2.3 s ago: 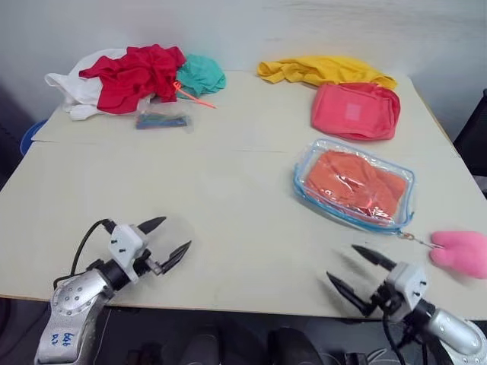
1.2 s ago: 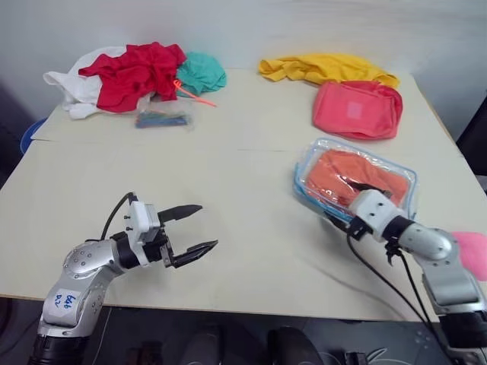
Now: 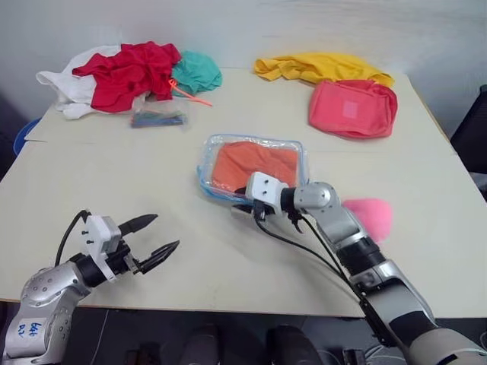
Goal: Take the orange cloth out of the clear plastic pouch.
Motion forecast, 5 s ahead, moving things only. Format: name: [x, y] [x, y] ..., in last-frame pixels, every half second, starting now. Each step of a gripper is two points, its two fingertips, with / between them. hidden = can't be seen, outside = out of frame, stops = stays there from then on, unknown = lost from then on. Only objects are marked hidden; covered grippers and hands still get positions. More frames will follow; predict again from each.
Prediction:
clear plastic pouch with blue trim: [253, 170] [252, 170] [251, 170] [253, 170] [254, 170] [252, 170] [249, 170] [248, 169] [264, 175] [274, 181] [276, 184]
orange cloth: [254, 167] [253, 168] [252, 169] [254, 170] [255, 170] [252, 170] [250, 169] [249, 168] [264, 175] [275, 181] [276, 184]
pink plush keychain: [364, 219] [364, 217] [359, 219] [289, 228] [276, 232] [275, 235] [273, 235] [271, 234] [219, 207] [191, 190] [192, 188]
left gripper: [158, 215]/[180, 241] [174, 213]/[194, 241] [189, 213]/[205, 243] [195, 210]/[212, 240] [250, 209]/[260, 245] [271, 222]/[275, 246] [268, 230]/[271, 244] [263, 235]/[267, 241] [215, 208]/[216, 213] [198, 189]/[196, 200] [218, 185]/[214, 207]
right gripper: [234, 191]/[232, 206] [345, 196]/[335, 227] [362, 213]/[353, 225] [290, 220]/[284, 233] [302, 227]/[299, 251] [316, 191]/[312, 223] [303, 186]/[301, 207] [284, 198]/[286, 202] [299, 208]/[301, 211] [309, 216]/[309, 227] [309, 220]/[305, 245]

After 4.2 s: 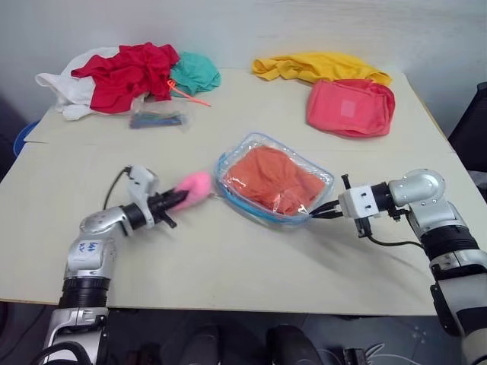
clear plastic pouch with blue trim: [273, 179] [275, 182] [278, 185] [280, 188] [281, 186] [286, 189] [294, 195] [295, 195] [294, 199] [289, 209] [289, 210]
orange cloth: [274, 179] [276, 182] [277, 185] [279, 188] [279, 184] [285, 188] [291, 194] [293, 193] [292, 198] [289, 207] [288, 208]
pink plush keychain: [190, 191] [191, 189] [192, 187] [194, 185] [195, 182] [199, 189] [207, 195] [208, 197] [208, 200] [204, 204] [202, 205]
left gripper: [188, 191]/[187, 197] [208, 187]/[205, 203] [227, 183]/[222, 209] [244, 180]/[238, 212] [243, 192]/[241, 197] [249, 198]/[248, 204] [259, 197]/[257, 217] [263, 205]/[262, 213] [266, 209]/[262, 220] [259, 215]/[252, 241] [256, 217]/[250, 246]
right gripper: [309, 213]/[311, 217] [309, 218]/[307, 235] [309, 223]/[303, 254] [308, 229]/[298, 270] [310, 234]/[299, 275] [309, 240]/[299, 281] [322, 237]/[308, 276] [326, 240]/[311, 278] [332, 240]/[317, 278] [354, 233]/[333, 269] [365, 235]/[341, 268]

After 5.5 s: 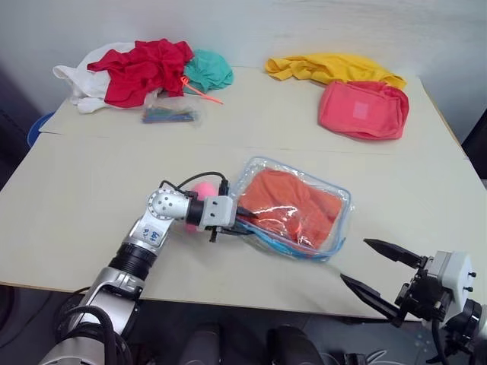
clear plastic pouch with blue trim: [289, 209] [293, 205] [291, 195] [288, 188] [286, 185] [284, 182] [280, 177] [279, 173] [279, 176] [279, 180] [279, 181]
orange cloth: [288, 207] [290, 205] [290, 192] [286, 187] [284, 185] [282, 182] [277, 175] [277, 173] [279, 177] [282, 181] [283, 183]
pink plush keychain: [202, 207] [201, 205] [207, 206] [208, 211] [209, 213] stops
left gripper: [259, 217]/[255, 232] [261, 208]/[261, 212] [269, 199]/[269, 204] [270, 198]/[271, 202] [272, 195]/[272, 199] [274, 191]/[274, 196] [273, 189]/[273, 194] [273, 189]/[273, 194] [271, 189]/[271, 193] stops
right gripper: [363, 240]/[340, 274] [310, 240]/[294, 277] [285, 205]/[263, 231] [288, 200]/[263, 209] [288, 201]/[272, 212] [279, 200]/[264, 215] [266, 186]/[259, 206] [271, 198]/[268, 206] [278, 202]/[273, 209] [284, 206]/[277, 212] [285, 207]/[278, 214]

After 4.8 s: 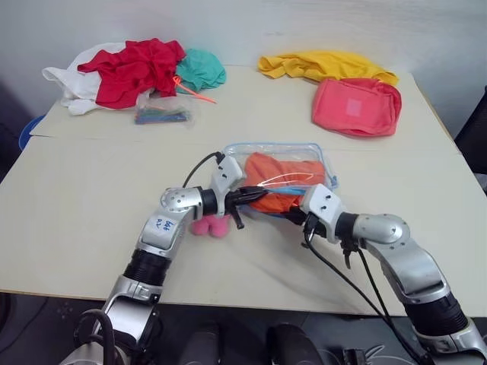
clear plastic pouch with blue trim: [279, 181] [279, 181] [279, 181] [277, 179] [274, 177] [269, 171] [277, 180] [285, 188] [279, 188] [256, 182] [246, 183]
orange cloth: [283, 182] [283, 183] [282, 183] [280, 182] [278, 180] [273, 172] [279, 182] [286, 204] [306, 227] [372, 195] [412, 179]
pink plush keychain: [211, 216] [210, 216] [210, 217] [210, 217] [209, 217] [208, 216] [211, 217] [212, 218] [207, 217] [196, 216] [188, 217]
left gripper: [268, 189]/[269, 192] [267, 189]/[268, 193] [267, 189]/[268, 193] [267, 190]/[268, 193] [267, 190]/[268, 194] [266, 189]/[266, 192] [269, 189]/[270, 193] [269, 190]/[270, 194] [257, 188]/[259, 192] [236, 188]/[237, 191] [224, 195]/[224, 198]
right gripper: [287, 208]/[280, 213] [282, 204]/[274, 217] [277, 200]/[268, 221] [269, 195]/[262, 211] [261, 197]/[256, 209] [252, 196]/[250, 204] [268, 204]/[265, 209] [280, 225]/[277, 229] [308, 242]/[306, 245] [384, 203]/[382, 206] [425, 196]/[423, 199]

